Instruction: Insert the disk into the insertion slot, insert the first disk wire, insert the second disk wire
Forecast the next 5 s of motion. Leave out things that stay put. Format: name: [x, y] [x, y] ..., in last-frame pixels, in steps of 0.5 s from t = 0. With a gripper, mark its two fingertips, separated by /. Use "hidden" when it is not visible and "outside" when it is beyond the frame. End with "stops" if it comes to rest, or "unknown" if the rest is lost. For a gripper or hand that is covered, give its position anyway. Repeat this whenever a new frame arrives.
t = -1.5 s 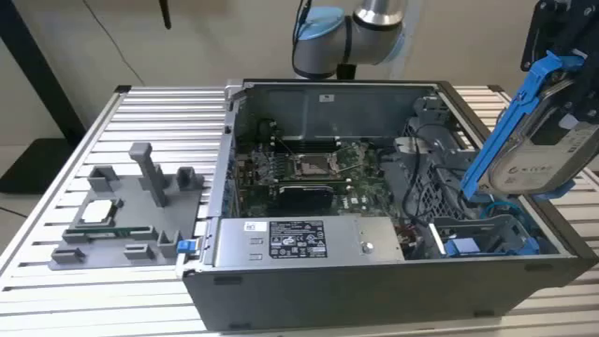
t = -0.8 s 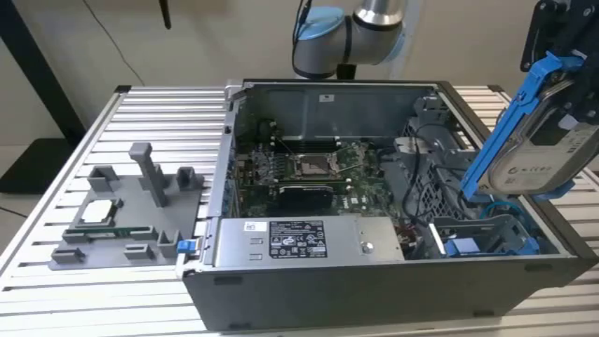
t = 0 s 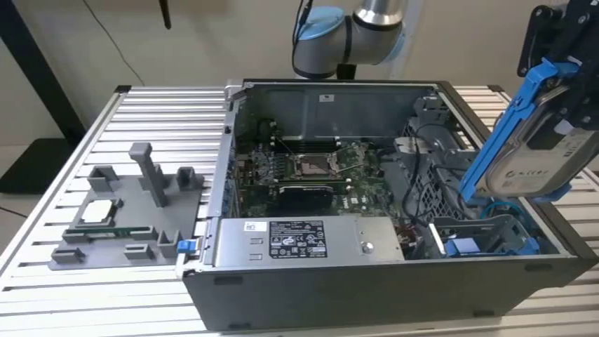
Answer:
hard disk in blue caddy: [532, 139] [528, 143] [525, 148] [522, 153] [519, 158] [514, 164] [509, 169] [505, 173] [501, 179] [498, 182] [497, 185]
gripper: [528, 140]/[528, 140] [524, 145]/[524, 145] [521, 149]/[521, 149] [517, 154]/[517, 154] [514, 159]/[514, 159] [509, 164]/[509, 164] [506, 169]/[506, 169] [501, 174]/[501, 174] [497, 179]/[497, 179] [495, 183]/[495, 183] [493, 186]/[493, 186]

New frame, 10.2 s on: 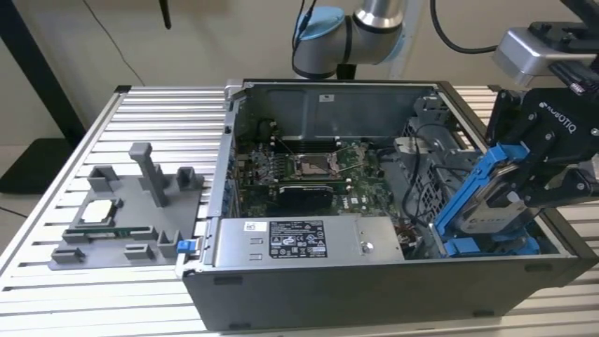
hard disk in blue caddy: [492, 195] [488, 199] [479, 219] [467, 249] stops
gripper: [489, 196]/[489, 196] [484, 195]/[484, 195] [481, 199]/[481, 199] [470, 165]/[506, 226] [472, 163]/[507, 224] [472, 159]/[507, 219] [473, 154]/[507, 214] [474, 150]/[508, 208] [473, 146]/[505, 203] [469, 143]/[501, 199] [470, 143]/[501, 198]

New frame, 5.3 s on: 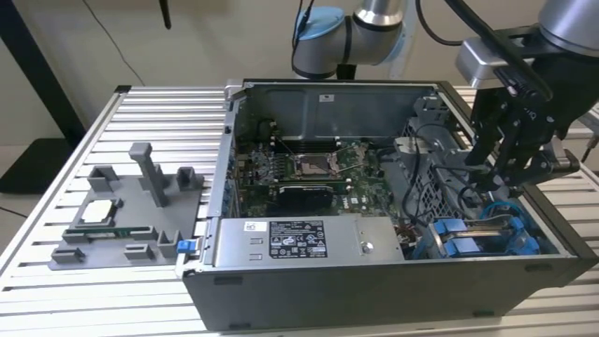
gripper: [469, 144]/[501, 198] [479, 177]/[479, 177] [478, 178]/[478, 178] [477, 179]/[477, 179] [477, 179]/[477, 179] [477, 180]/[477, 180] [478, 181]/[478, 181] [481, 183]/[481, 183] [489, 188]/[489, 188] [492, 193]/[492, 193] [496, 198]/[496, 198]

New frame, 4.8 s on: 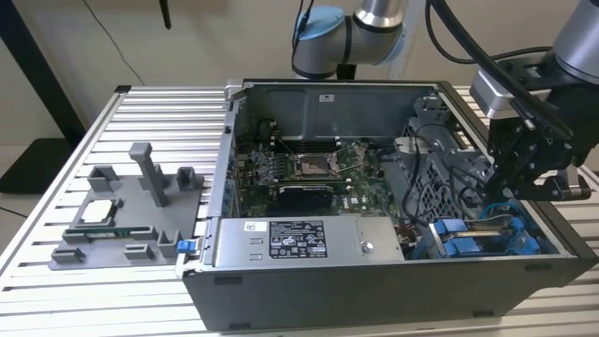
gripper: [494, 196]/[494, 196] [498, 201]/[498, 201] [498, 203]/[498, 203] [499, 205]/[499, 205] [497, 208]/[497, 208] [497, 210]/[497, 210] [498, 212]/[498, 212] [498, 213]/[498, 213] stops

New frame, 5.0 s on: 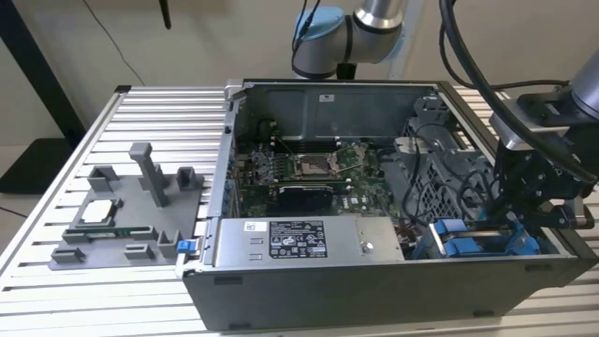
gripper: [496, 217]/[496, 217] [495, 219]/[495, 219] [486, 185]/[519, 243] [489, 181]/[523, 239] [490, 179]/[525, 237] [490, 179]/[525, 237] [492, 177]/[526, 235] [495, 172]/[531, 231] [497, 168]/[534, 227] stops

